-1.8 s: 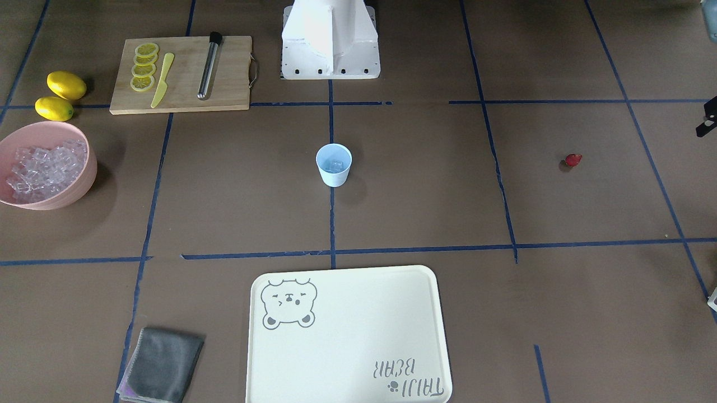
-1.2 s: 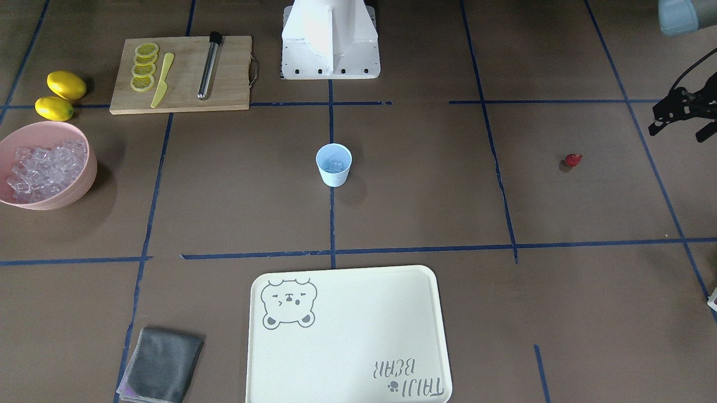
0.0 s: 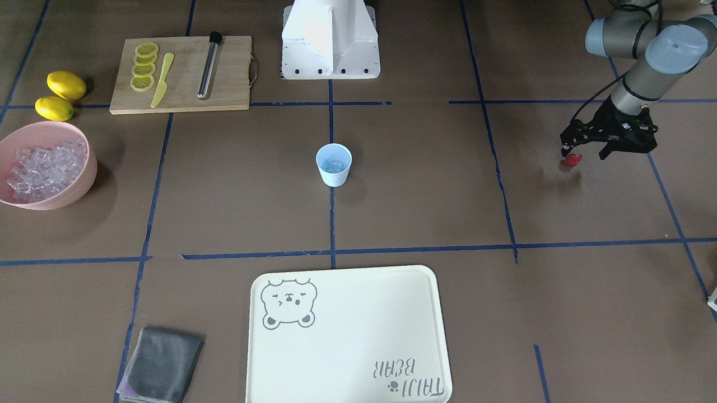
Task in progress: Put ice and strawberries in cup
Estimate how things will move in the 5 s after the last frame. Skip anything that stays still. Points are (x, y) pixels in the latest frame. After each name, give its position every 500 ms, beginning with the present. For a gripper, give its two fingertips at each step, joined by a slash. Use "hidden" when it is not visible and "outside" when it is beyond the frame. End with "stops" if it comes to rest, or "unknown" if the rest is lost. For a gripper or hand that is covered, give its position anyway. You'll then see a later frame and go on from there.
robot's left gripper: (606, 156)/(570, 153) (599, 162)/(563, 159) (591, 163)/(557, 160) (577, 163)/(568, 162) (577, 162)/(568, 161) (571, 155)/(562, 154) (558, 130)/(548, 129) (512, 114)/(502, 114) (437, 116)/(427, 116) (360, 158)/(350, 159) (344, 164)/(335, 165)

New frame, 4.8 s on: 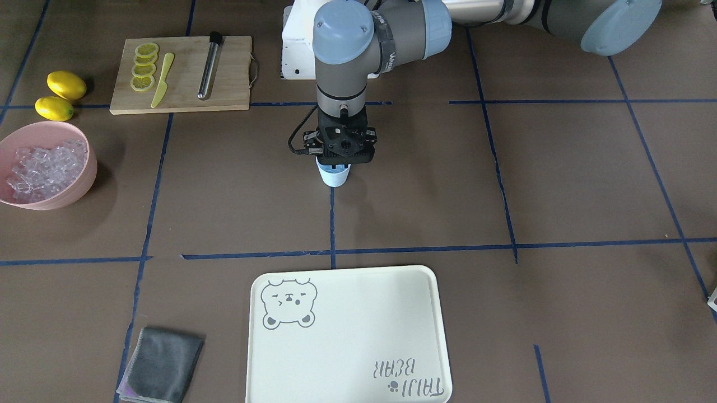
robot's left gripper: (345, 165)/(335, 166) (343, 162)/(332, 163) (356, 160)/(317, 161) (367, 158)/(325, 158) (457, 166)/(411, 161) (588, 167)/(538, 155) outside/(674, 131) outside outside stops

